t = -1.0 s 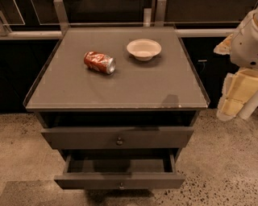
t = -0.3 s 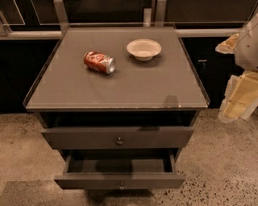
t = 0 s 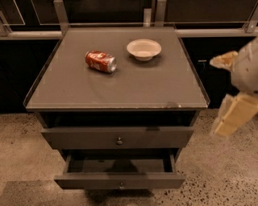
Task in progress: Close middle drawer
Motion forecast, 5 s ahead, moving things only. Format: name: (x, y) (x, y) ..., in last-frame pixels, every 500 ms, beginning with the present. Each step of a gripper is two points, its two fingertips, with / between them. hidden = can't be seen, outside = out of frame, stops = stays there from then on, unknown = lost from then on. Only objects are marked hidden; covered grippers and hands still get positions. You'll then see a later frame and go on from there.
grey drawer with knob: (120, 172) (120, 172) (120, 172) (120, 172) (120, 172) (120, 172) (120, 172) (120, 172) (121, 170) (121, 164) (121, 159)
robot gripper: (210, 62)/(218, 136) (194, 108)/(195, 173) (184, 150)/(173, 204) (180, 162)/(171, 192) (176, 173)/(173, 179) (183, 181)/(181, 184) (187, 192)/(185, 195) (182, 189)/(180, 192) (180, 181)/(178, 184) (176, 170)/(174, 173) (172, 159)/(170, 161)

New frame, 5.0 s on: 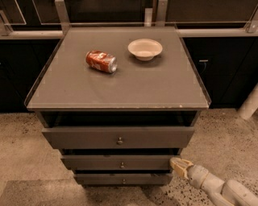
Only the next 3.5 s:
robot gripper: (172, 159)/(170, 161) (170, 156)/(168, 159) (176, 160)/(174, 163) (186, 168)/(184, 171) (196, 176)/(194, 179) (196, 176)/(194, 179) (205, 173)/(189, 185) (213, 170)/(184, 192)

